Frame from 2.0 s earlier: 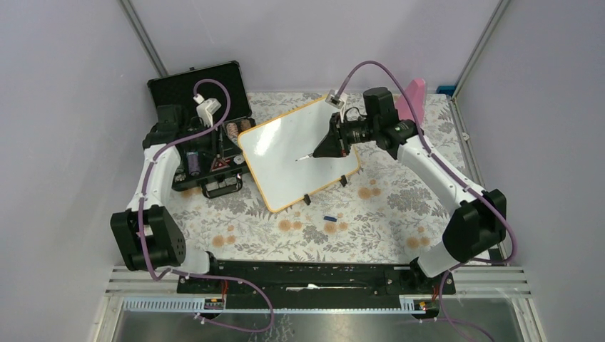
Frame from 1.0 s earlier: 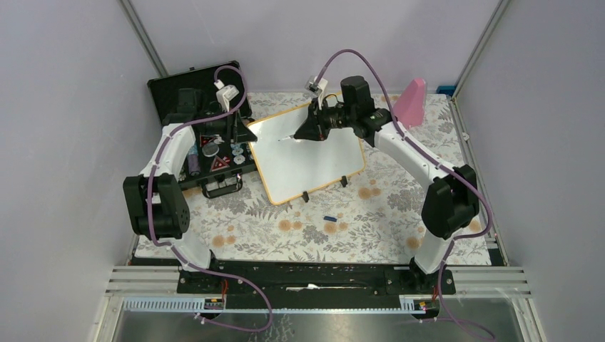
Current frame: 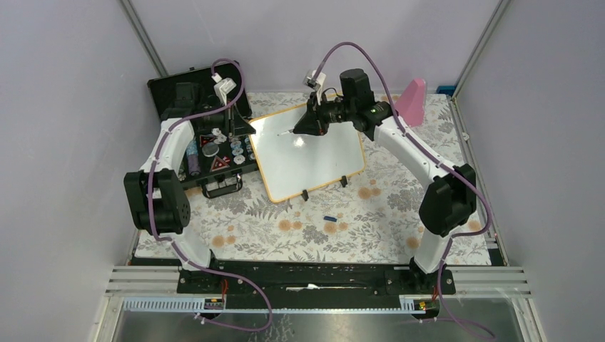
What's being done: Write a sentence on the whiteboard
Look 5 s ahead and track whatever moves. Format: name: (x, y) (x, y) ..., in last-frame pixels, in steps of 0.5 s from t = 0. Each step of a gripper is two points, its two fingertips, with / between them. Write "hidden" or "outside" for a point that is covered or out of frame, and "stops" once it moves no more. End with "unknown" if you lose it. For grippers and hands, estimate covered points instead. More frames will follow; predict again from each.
white marker pen: (293, 131) (288, 127) (284, 118) (282, 120) (282, 121) (278, 122) (276, 121) (274, 120) (274, 120) (275, 122) (276, 133)
robot's right gripper: (294, 130)/(294, 129) (289, 126)/(290, 125) (284, 117)/(284, 116) (282, 119)/(282, 118) (282, 121)/(282, 120) (280, 121)/(280, 120) (276, 123)/(277, 122) (273, 118)/(274, 117) (274, 120)/(274, 119) (275, 122)/(276, 121) (276, 132)/(277, 131)

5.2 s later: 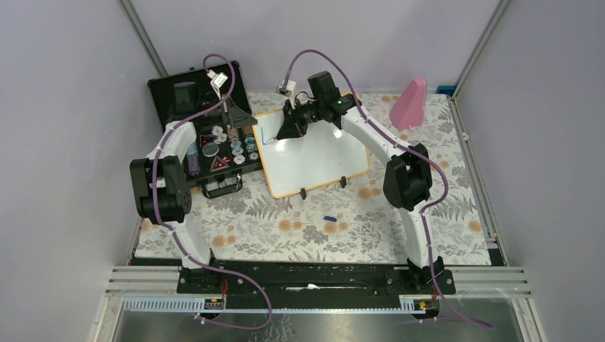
white marker pen: (277, 138) (278, 141) (283, 136) (286, 136) (288, 132) (287, 130) (285, 132) (284, 132) (284, 135) (283, 137) (283, 140)
robot's right gripper: (278, 137)/(278, 136) (279, 140)/(279, 139) (285, 135)/(285, 134) (286, 135)/(286, 134) (290, 131)/(291, 131) (288, 128)/(289, 128) (286, 131)/(286, 130) (286, 132)/(287, 131) (285, 133)/(285, 132) (282, 134)/(283, 133) (283, 138)/(283, 138)

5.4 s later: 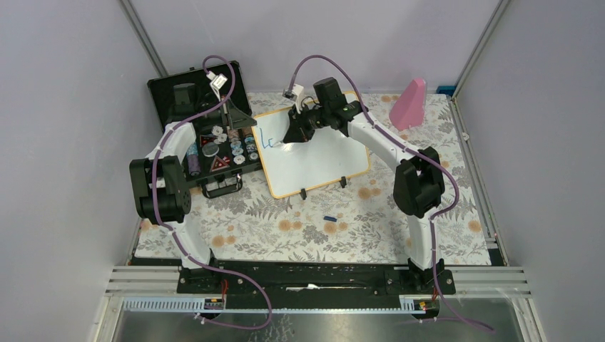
white marker pen: (283, 142) (284, 138) (285, 135) (285, 132) (285, 132) (286, 133) (288, 132) (289, 131) (288, 130) (288, 130) (291, 138)
robot's right gripper: (285, 140)/(286, 139) (287, 139)/(288, 138) (288, 134)/(289, 133) (287, 131)/(288, 130) (286, 132)/(286, 131) (287, 133)/(287, 132) (292, 130)/(293, 129) (292, 132)/(293, 131) (291, 128)/(291, 128) (291, 129)/(291, 128) (293, 137)/(294, 136)

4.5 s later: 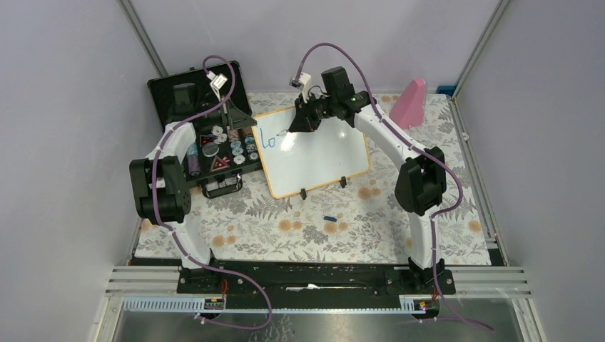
robot's right gripper: (291, 129)/(291, 128) (293, 137)/(294, 136) (294, 136)/(294, 135) (296, 127)/(297, 126) (299, 139)/(300, 138) (298, 133)/(298, 132) (298, 130)/(298, 129) (299, 130)/(299, 130) (302, 129)/(302, 128) (302, 126)/(303, 125) (301, 122)/(302, 122)

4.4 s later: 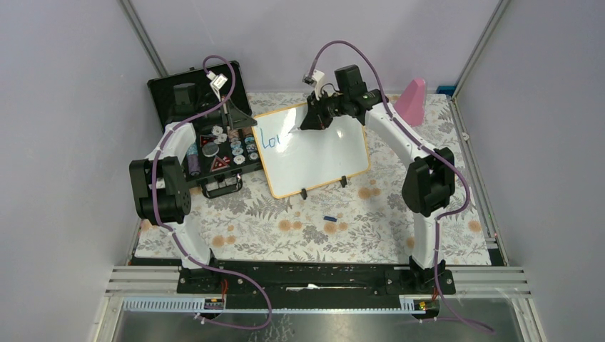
white marker pen: (300, 128) (299, 126) (299, 124) (297, 129) (297, 134) (300, 137) (302, 135) (303, 131) (307, 129) stops

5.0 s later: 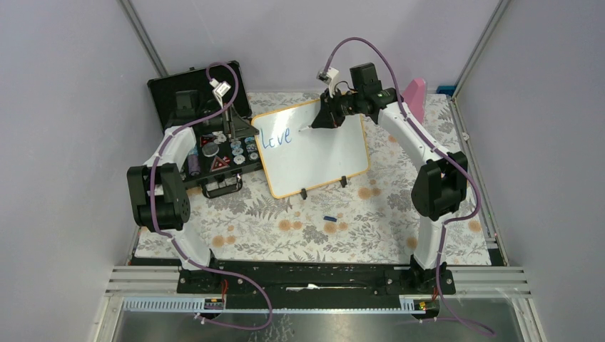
white marker pen: (311, 127) (311, 127) (311, 127) (310, 126) (307, 128) (307, 131) (309, 131) (311, 126) (310, 131) (309, 139) (308, 140)
robot's right gripper: (313, 125)/(313, 125) (312, 126)/(312, 125) (312, 125)/(313, 125) (312, 125)/(312, 124) (308, 127)/(309, 126) (309, 131)/(310, 130) (313, 129)/(313, 129) (313, 122)/(313, 121) (313, 128)/(313, 128) (312, 140)/(313, 140) (308, 140)/(309, 140)

